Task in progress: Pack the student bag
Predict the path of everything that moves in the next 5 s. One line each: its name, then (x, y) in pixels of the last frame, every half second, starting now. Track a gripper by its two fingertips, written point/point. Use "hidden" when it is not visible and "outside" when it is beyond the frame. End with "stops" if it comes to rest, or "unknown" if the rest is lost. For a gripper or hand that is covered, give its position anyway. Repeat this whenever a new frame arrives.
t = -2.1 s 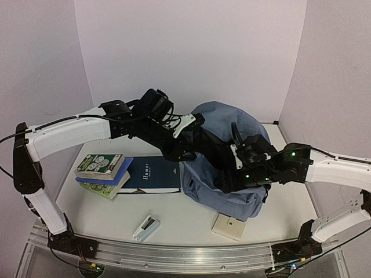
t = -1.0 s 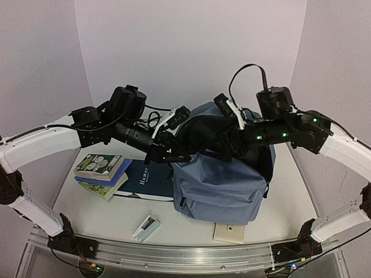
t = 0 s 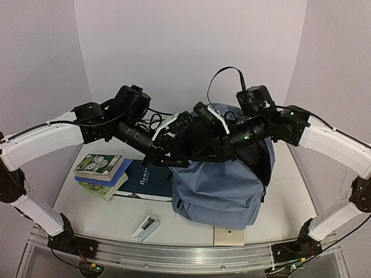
blue-grey backpack: (223, 167) (222, 168) (222, 168) (225, 166) (224, 147) (221, 126) stops
left gripper: (188, 166)/(189, 163) (176, 149)/(179, 132) (187, 136)/(178, 115) (194, 126)/(193, 120) (197, 103)/(197, 100) (197, 90)/(197, 87) (195, 97)/(195, 95) (195, 101)/(195, 99) (197, 102)/(197, 100) (194, 105)/(194, 103) (181, 117)/(181, 114)
right gripper: (188, 159)/(190, 156) (202, 151)/(203, 149) (203, 150)/(205, 148) (215, 137)/(216, 134) (223, 110)/(224, 107) (214, 116)/(216, 113) (197, 162)/(199, 159) (190, 170)/(192, 166) (208, 143)/(211, 139) (223, 142)/(226, 136) (220, 149)/(223, 144)

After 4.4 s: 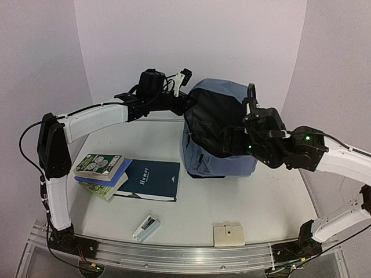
dark green paperback book: (100, 166) (100, 166) (100, 166) (100, 166) (100, 166) (100, 166) (100, 166) (100, 165) (103, 163) (108, 160) (110, 155)
left gripper: (197, 103)/(197, 100) (184, 114)/(183, 112) (171, 126)/(170, 123) (140, 140)/(147, 135) (101, 157)/(119, 148) (70, 172)/(92, 155) (68, 177)/(84, 158) (73, 176)/(84, 161) (75, 174)/(84, 159) (78, 172)/(88, 159) (84, 177)/(95, 168)
right gripper: (223, 141)/(226, 135) (220, 148)/(223, 142) (217, 154)/(221, 150) (204, 155)/(208, 151) (187, 154)/(191, 150) (166, 158)/(169, 154) (155, 163)/(159, 159) (154, 164)/(157, 161) (152, 168)/(156, 164) (149, 168)/(153, 164) (131, 167)/(134, 162)

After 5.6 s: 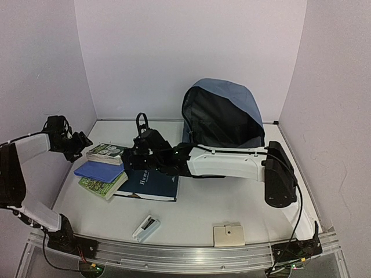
dark green paperback book: (110, 154) (109, 154) (110, 154) (112, 158) (108, 154) (126, 146) (131, 141) (140, 143) (178, 115) (214, 107) (216, 114)
glossy blue notebook: (102, 169) (102, 169) (103, 169) (103, 174) (104, 179) stops
light green paperback book: (103, 184) (103, 184) (103, 184) (104, 188) (101, 192) stops
left gripper: (82, 156)/(93, 144) (84, 155)/(97, 146) (87, 155)/(95, 150) (90, 155)/(94, 152) (94, 131)/(94, 129) (112, 117)/(112, 115) (120, 108)/(120, 106) (120, 111)/(121, 103) (147, 120)/(147, 117) (182, 134)/(182, 129) (189, 149)/(194, 136)
right gripper: (121, 158)/(124, 151) (122, 161)/(124, 154) (121, 162)/(124, 155) (125, 166)/(127, 160) (123, 143)/(126, 139) (124, 144)/(127, 140) (132, 148)/(134, 146) (144, 149)/(146, 147) (181, 122)/(183, 120) (218, 115)/(220, 112) (220, 124)/(222, 121)

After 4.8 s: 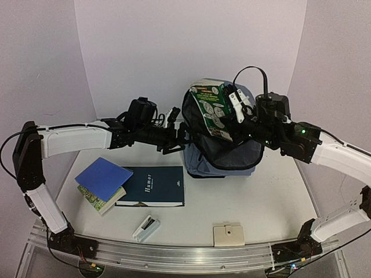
dark green paperback book: (215, 111) (217, 118) (218, 125) (220, 127) (225, 134) (222, 143) stops
left gripper: (185, 148)/(191, 132) (194, 150)/(196, 141) (200, 151)/(200, 148) (198, 153)/(198, 150) (198, 155)/(198, 152) (198, 155)/(198, 152) (195, 161)/(195, 158) (193, 157)/(193, 152) (159, 151)/(159, 147) (136, 167)/(142, 168) (121, 184)/(132, 188)
right gripper: (219, 119)/(221, 117) (221, 129)/(224, 127) (221, 138)/(224, 135) (217, 135)/(220, 132) (222, 140)/(224, 136) (226, 140)/(232, 133) (227, 117)/(238, 119) (248, 116)/(253, 120) (219, 162)/(223, 159) (191, 181)/(195, 177) (172, 188)/(175, 184)

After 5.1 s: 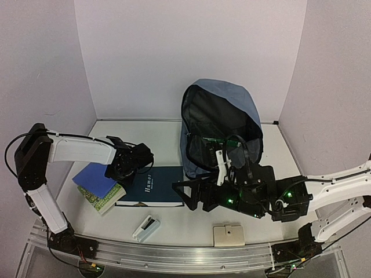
glossy blue notebook: (100, 176) (94, 174) (104, 169) (115, 165) (124, 162) (126, 162) (129, 164) (138, 150) (162, 114) (202, 101) (224, 110)
left gripper: (120, 183)/(129, 186) (117, 179)/(125, 182) (120, 171)/(125, 173) (125, 160)/(128, 159) (130, 151)/(131, 148) (135, 149)/(135, 146) (139, 150)/(140, 147) (139, 144)/(139, 140) (156, 138)/(155, 135) (184, 139)/(182, 133) (196, 146)/(195, 142)
right gripper: (172, 185)/(176, 182) (169, 184)/(172, 181) (157, 177)/(161, 176) (147, 168)/(150, 166) (139, 159)/(143, 156) (123, 166)/(123, 161) (125, 175)/(127, 169) (141, 155)/(143, 152) (178, 117)/(179, 114) (220, 101)/(222, 99) (237, 110)/(239, 107)

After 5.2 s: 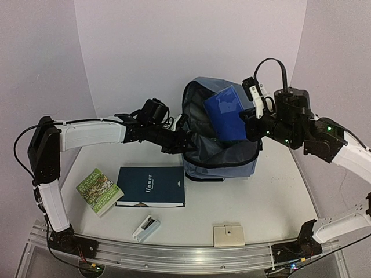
glossy blue notebook: (228, 115) (224, 118) (222, 123) (221, 130) (220, 136) stops
left gripper: (197, 149)/(197, 146) (195, 154)/(195, 151) (195, 155)/(195, 152) (195, 156)/(195, 153) (195, 157)/(195, 154) (197, 161)/(197, 158) (187, 154)/(186, 151) (146, 158)/(155, 152) (88, 183)/(115, 171) (74, 197)/(96, 175) (76, 206)/(93, 182)
right gripper: (239, 114)/(241, 112) (235, 115)/(237, 112) (234, 113)/(238, 110) (234, 111)/(240, 107) (234, 108)/(242, 104) (235, 112)/(243, 112) (220, 127)/(234, 119) (187, 144)/(201, 134) (148, 158)/(154, 154) (111, 183)/(116, 176) (106, 186)/(111, 179)

